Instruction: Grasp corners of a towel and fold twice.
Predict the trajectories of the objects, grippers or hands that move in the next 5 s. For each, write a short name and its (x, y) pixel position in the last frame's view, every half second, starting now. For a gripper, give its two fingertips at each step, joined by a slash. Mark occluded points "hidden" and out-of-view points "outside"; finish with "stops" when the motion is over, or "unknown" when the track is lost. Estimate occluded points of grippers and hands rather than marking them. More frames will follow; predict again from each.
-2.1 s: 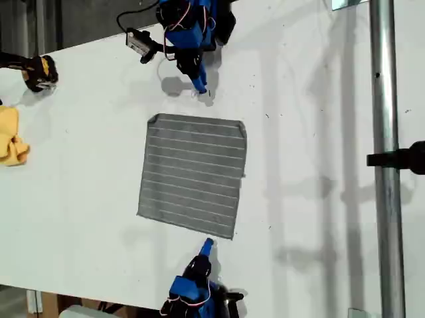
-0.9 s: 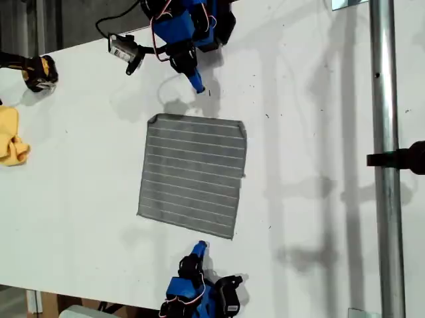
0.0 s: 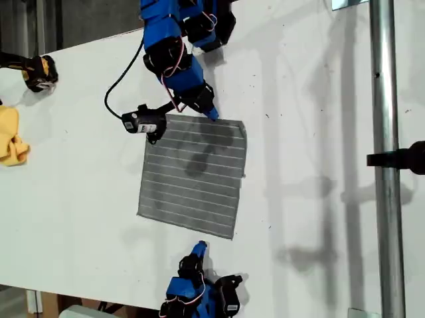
robot's left gripper: (204, 239)/(204, 240) (203, 239)/(203, 240) (203, 239)/(203, 240) (203, 239)/(203, 240) (203, 239)/(203, 240) (203, 239)/(203, 240) (203, 239)/(203, 240) (199, 241)/(200, 241) (194, 240)/(194, 240) (199, 233)/(198, 234) (206, 234)/(202, 239)
robot's right gripper: (209, 117)/(209, 117) (212, 119)/(215, 120) (215, 119)/(232, 129) (221, 124)/(236, 135) (224, 123)/(237, 134) (224, 123)/(235, 134) (223, 126)/(224, 126) (224, 126)/(224, 126) stops

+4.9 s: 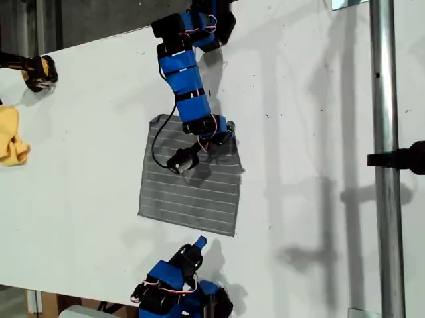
gray striped towel: (191, 174) (191, 174) (191, 174) (191, 174) (191, 174) (188, 172) (191, 172) (194, 171) (181, 166) (172, 162) (161, 157)
robot's left gripper: (206, 235)/(205, 235) (211, 233)/(200, 242) (220, 229)/(210, 238) (225, 228)/(215, 237) (225, 229)/(219, 236) (223, 225)/(223, 226) (224, 224)/(223, 225) (213, 222)/(213, 223) (178, 210)/(177, 211) (155, 202)/(155, 202) (147, 200)/(146, 201)
robot's right gripper: (225, 128)/(225, 129) (226, 129)/(226, 129) (226, 129)/(226, 129) (226, 129)/(226, 129) (225, 127)/(225, 128) (225, 126)/(225, 126) (229, 129)/(229, 129) (217, 131)/(217, 131) (183, 117)/(183, 117) (158, 112)/(158, 112) (146, 107)/(146, 107)

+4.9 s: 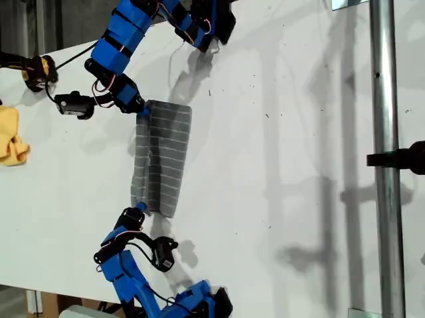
gray striped towel: (160, 156) (165, 158) (169, 159) stops
robot's left gripper: (145, 199)/(144, 200) (164, 203)/(164, 204) (171, 205)/(170, 205) (168, 210)/(162, 220) (160, 226)/(155, 236) (177, 237)/(174, 243) (194, 237)/(193, 239) stops
robot's right gripper: (144, 106)/(144, 107) (171, 110)/(171, 110) (186, 107)/(186, 107) (178, 100)/(185, 115) (169, 81)/(172, 100) (186, 68)/(184, 84) (196, 72)/(191, 90) (182, 82)/(176, 101) (182, 86)/(177, 105) (179, 95)/(174, 113) (178, 107)/(175, 122)

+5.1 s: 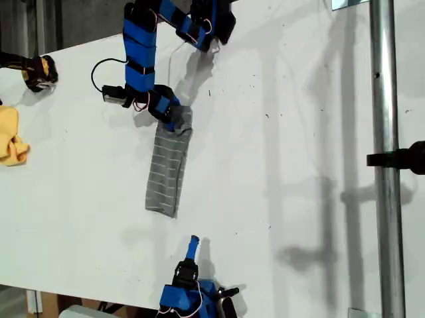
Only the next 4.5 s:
gray striped towel: (169, 162) (169, 163) (181, 140) (189, 126) (188, 132) (186, 138) (183, 146) stops
robot's left gripper: (196, 237)/(195, 239) (196, 237)/(195, 239) (196, 237)/(195, 239) (196, 237)/(195, 239) (196, 237)/(195, 238) (197, 237)/(196, 238) (197, 237)/(196, 238) (198, 237)/(197, 238) (202, 230)/(201, 231) (202, 239)/(203, 241)
robot's right gripper: (177, 109)/(174, 122) (177, 117)/(176, 118) (185, 88)/(185, 89) (190, 81)/(190, 81) (179, 119)/(179, 119) (183, 136)/(183, 137) (176, 149)/(175, 160) (142, 136)/(140, 144) (179, 91)/(178, 92) (201, 82)/(199, 87)

